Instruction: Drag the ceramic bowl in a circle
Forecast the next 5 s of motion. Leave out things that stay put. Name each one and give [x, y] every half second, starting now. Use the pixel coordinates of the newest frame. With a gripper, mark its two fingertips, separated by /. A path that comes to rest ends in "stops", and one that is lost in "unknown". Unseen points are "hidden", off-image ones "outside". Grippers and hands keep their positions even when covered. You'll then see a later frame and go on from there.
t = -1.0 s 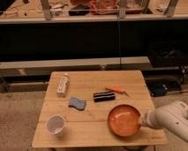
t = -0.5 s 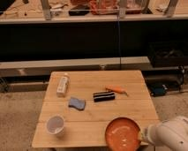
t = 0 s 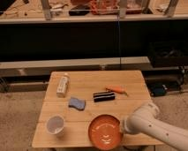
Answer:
orange ceramic bowl: [106, 132] [109, 120] [112, 108] [112, 115] [111, 123] [110, 124] [108, 116] [105, 107] [112, 104] [118, 119] [111, 117]
black cylindrical can: [104, 97] [104, 96] [105, 95] [105, 95] [105, 95] [105, 95] [106, 93] [106, 91] stops
robot's right gripper: [122, 133]/[121, 133] [115, 115]/[114, 115] [127, 111]/[126, 111] [142, 119]/[141, 118] [138, 128]/[136, 128] [123, 134]/[122, 133] [117, 123]/[115, 123] [118, 109]/[117, 109] [126, 109]/[125, 108] [135, 126]/[133, 125] [125, 133]/[124, 133]

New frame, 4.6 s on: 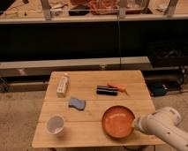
orange ceramic bowl: [119, 122] [110, 116] [101, 111] [104, 98] [115, 100] [114, 112] [112, 124] [104, 128] [95, 117] [102, 108] [112, 107]
black cylindrical can: [107, 90] [107, 90] [107, 90] [109, 88] [111, 86] stops
orange toy carrot: [117, 88] [117, 88] [117, 88] [119, 87] [121, 86] stops
robot's right gripper: [134, 129]/[133, 129] [123, 132]/[122, 132] [115, 115]/[114, 114] [117, 102]/[116, 101] [128, 106]/[127, 105] [139, 125]/[138, 124] [137, 141]/[136, 140] [119, 134]/[117, 134] [107, 116]/[105, 116] [117, 111]/[116, 110] [133, 117]/[132, 116]

